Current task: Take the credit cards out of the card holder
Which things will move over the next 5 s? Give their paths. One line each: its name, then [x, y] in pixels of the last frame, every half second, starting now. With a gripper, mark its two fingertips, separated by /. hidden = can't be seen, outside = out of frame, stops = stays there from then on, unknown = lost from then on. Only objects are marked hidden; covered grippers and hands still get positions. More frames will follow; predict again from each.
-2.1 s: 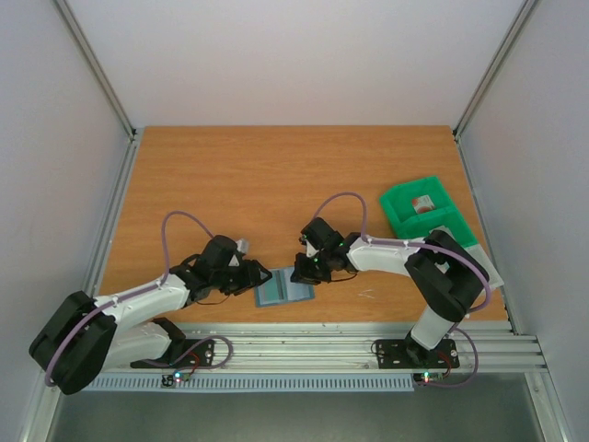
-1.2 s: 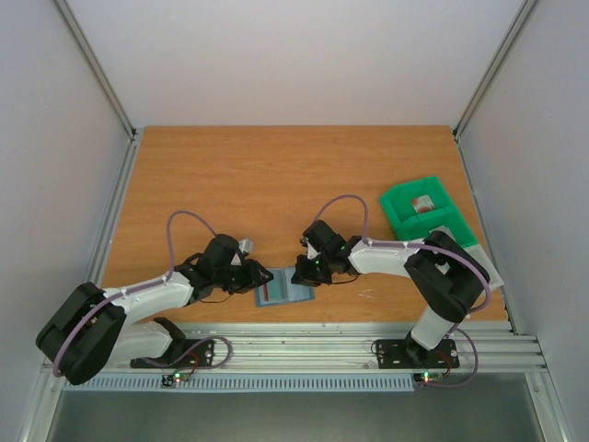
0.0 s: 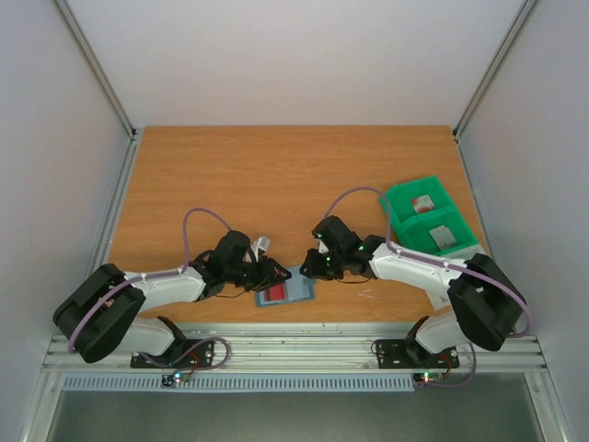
robot's right gripper: [300, 273]/[305, 272] [307, 268]/[312, 267] [301, 274]/[306, 273] [302, 281]/[305, 280] [305, 283]/[306, 282] [306, 283]/[306, 282] [307, 282]/[307, 282] [308, 282]/[308, 282] [308, 283]/[309, 282] [308, 282]/[309, 282] [298, 279]/[301, 278]

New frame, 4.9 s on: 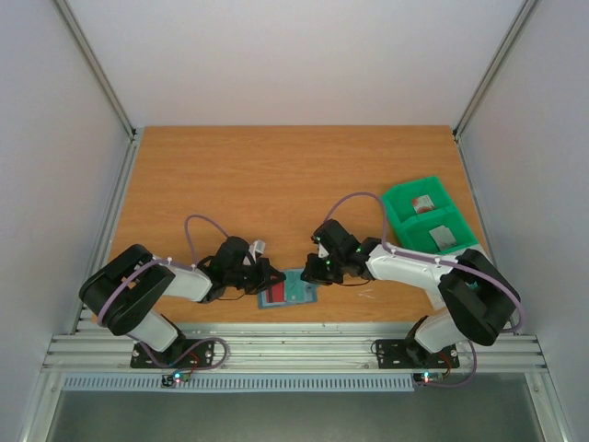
teal credit card: [294, 287] [293, 287] [291, 287] [292, 287] [292, 287] [287, 286] [284, 281] [288, 285] [297, 302] [297, 305] [297, 309]
robot's left gripper: [286, 279]/[286, 279] [285, 278]/[285, 278] [278, 278]/[278, 278] [276, 278]/[281, 275] [284, 277]/[285, 276] [282, 275]/[282, 275] [279, 269]/[279, 269] [284, 272]/[284, 272] [296, 289]/[296, 289] [298, 294]/[298, 294] [297, 295]/[297, 295]
robot's right gripper: [301, 279]/[303, 278] [301, 281]/[303, 280] [303, 279]/[304, 279] [305, 280]/[306, 280] [304, 281]/[305, 280] [305, 280]/[306, 280] [309, 278]/[310, 278] [307, 268]/[311, 264] [305, 283]/[308, 275] [305, 290]/[306, 283] [304, 293]/[305, 286]

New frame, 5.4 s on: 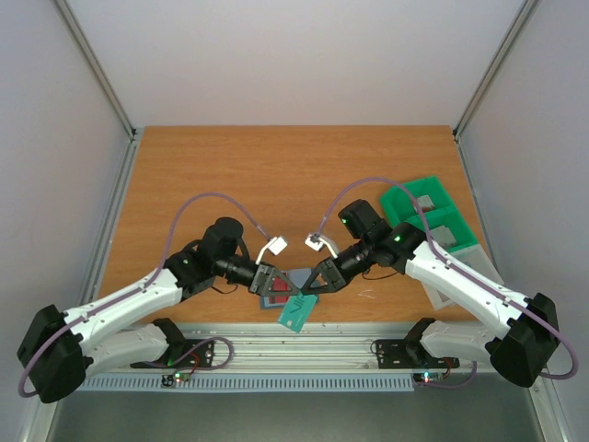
teal credit card: [297, 311] [297, 305] [309, 289] [354, 250] [401, 242] hidden hidden hidden hidden [458, 274] [458, 275]
robot's left gripper: [297, 293]/[297, 293] [296, 288]/[297, 289] [282, 265]/[296, 277] [259, 253]/[284, 266] [253, 253]/[280, 262] [248, 249]/[276, 258] [251, 252]/[278, 259] [262, 257]/[287, 262] [259, 256]/[285, 260] stops
robot's right gripper: [304, 294]/[304, 290] [303, 291]/[303, 291] [307, 279]/[307, 279] [360, 241]/[360, 241] [417, 235]/[417, 235] [456, 243]/[456, 243] [473, 254]/[473, 254] [468, 256]/[468, 256] [467, 261]/[467, 261] [464, 258]/[464, 258] [467, 259]/[470, 262]

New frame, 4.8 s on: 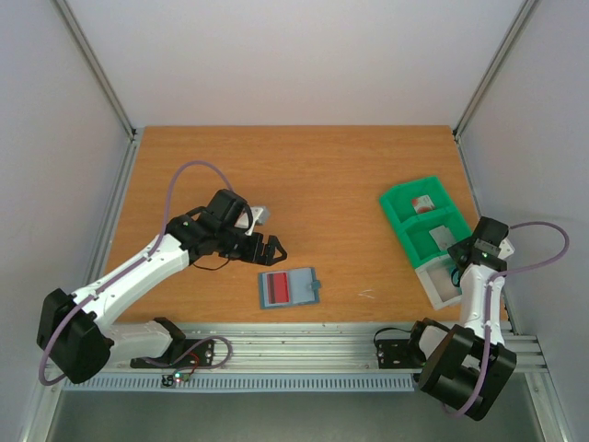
robot's left gripper: [259, 253]/[286, 258] [257, 253]/[284, 258] [251, 254]/[279, 259] [248, 263]/[274, 266] [259, 276]/[274, 275] [269, 278]/[273, 278] [271, 284]/[271, 284] [274, 282]/[274, 282] [272, 284]/[272, 284] stops
robot's right gripper: [466, 258]/[467, 259] [466, 262]/[473, 267] [474, 257]/[485, 267] [438, 230]/[451, 240] [371, 244]/[382, 247] [316, 263]/[325, 261] [286, 275]/[291, 273] [283, 279]/[286, 278] stops

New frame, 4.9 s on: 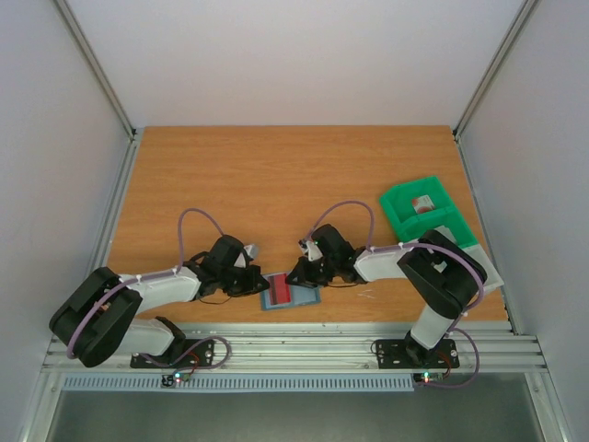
red and white credit card: [280, 289] [285, 286] [293, 280] [302, 268] [303, 257] [290, 260] [286, 261] [287, 257] [290, 254] [297, 252] [298, 250]
robot's left gripper: [269, 287]/[269, 287] [268, 285]/[268, 285] [266, 284]/[266, 284] [263, 273]/[272, 271] [265, 262]/[278, 251] [272, 263]/[277, 246] [275, 260]/[278, 247] [278, 255]/[278, 255] [280, 253]/[280, 253] stops
robot's right gripper: [286, 282]/[286, 282] [293, 279]/[293, 279] [300, 273]/[300, 273] [308, 259]/[308, 259] [307, 251]/[307, 251] [292, 262]/[292, 262] [287, 265]/[287, 265] [286, 265]/[286, 262] [287, 260]/[293, 246] [306, 239]/[313, 232] [309, 249]/[314, 246]

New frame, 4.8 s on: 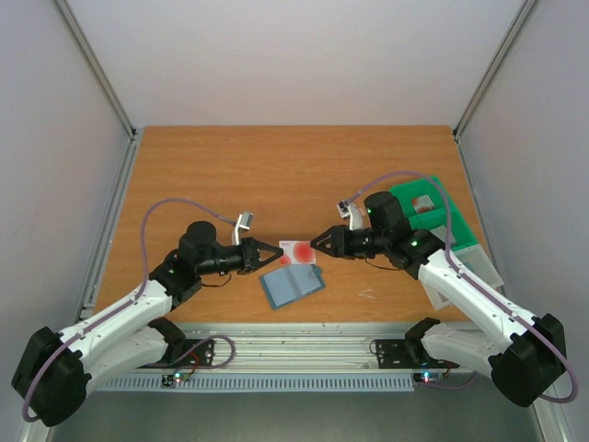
red and white credit card: [297, 252] [298, 247] [301, 245] [314, 233] [344, 213] [388, 200] [418, 202] stops
robot's left gripper: [282, 253]/[282, 253] [283, 249]/[283, 249] [280, 250]/[283, 248] [267, 258]/[281, 251] [243, 264]/[268, 260] [235, 255]/[263, 256] [234, 254]/[262, 257] [234, 256]/[262, 260] stops
robot's right gripper: [311, 248]/[317, 245] [309, 247]/[311, 247] [312, 244]/[312, 244] [322, 234]/[322, 234] [350, 211]/[350, 211] [394, 197]/[394, 197] [424, 194]/[424, 194] [428, 198]/[428, 198] [422, 192]/[422, 192] [423, 195]/[424, 196] [429, 195]/[430, 196]

